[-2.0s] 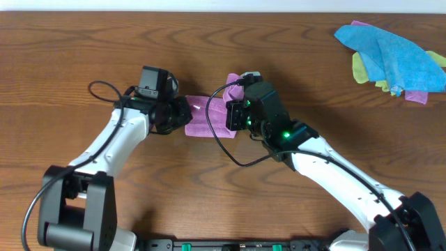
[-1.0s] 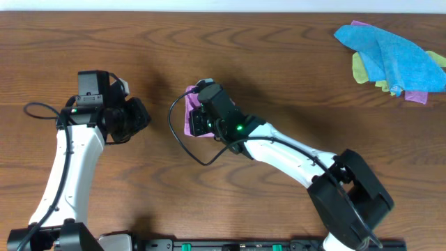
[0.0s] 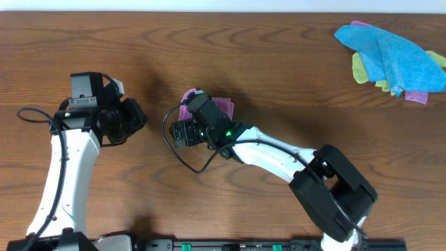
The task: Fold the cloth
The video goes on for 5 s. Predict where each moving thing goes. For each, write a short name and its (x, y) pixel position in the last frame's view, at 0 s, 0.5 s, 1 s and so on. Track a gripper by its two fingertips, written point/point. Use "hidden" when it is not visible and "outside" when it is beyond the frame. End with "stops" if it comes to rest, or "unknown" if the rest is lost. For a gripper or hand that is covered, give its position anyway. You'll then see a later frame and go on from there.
robot's left gripper: (145, 119)/(146, 118) (148, 118)/(149, 118) (151, 117)/(151, 117) (151, 116)/(152, 116) (159, 119)/(159, 118) (177, 121)/(177, 121) (174, 137)/(186, 123) (180, 144)/(191, 126) (187, 140)/(198, 123) (193, 132)/(200, 119) (197, 126)/(197, 126)
robot's right gripper: (170, 130)/(198, 123) (191, 110)/(217, 106) (267, 118)/(274, 118) (322, 165)/(322, 165) (344, 181)/(351, 185) (339, 167)/(375, 188) stops

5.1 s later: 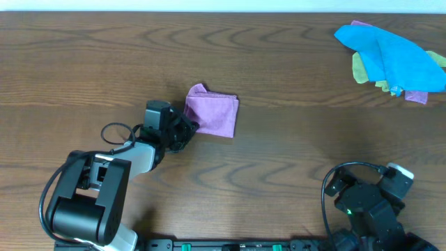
purple cloth: (211, 112) (199, 108) (160, 115) (126, 123) (108, 128) (94, 131) (95, 139) stops
robot's left gripper: (196, 124)/(196, 124) (184, 116)/(184, 116) (145, 119)/(145, 118) (113, 129)/(113, 129) (87, 136)/(87, 136) (81, 142)/(83, 138) (76, 163)/(87, 135) (79, 142)/(87, 119) (116, 127)/(127, 112) (141, 94)/(158, 89) (118, 94)/(151, 96)

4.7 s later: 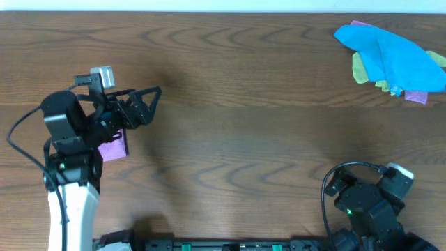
robot's left gripper: (134, 90)/(159, 89) (115, 117)/(149, 118) (116, 144)/(150, 145) (112, 142)/(149, 144) (107, 142)/(144, 144) stops
robot's right gripper: (339, 167)/(375, 188) (339, 167)/(375, 188) (339, 167)/(375, 189) (339, 167)/(375, 189) (339, 167)/(375, 189) (339, 167)/(375, 189) (352, 165)/(386, 191) (341, 155)/(368, 178) (324, 166)/(359, 175) (319, 170)/(356, 173) (319, 171)/(356, 172)

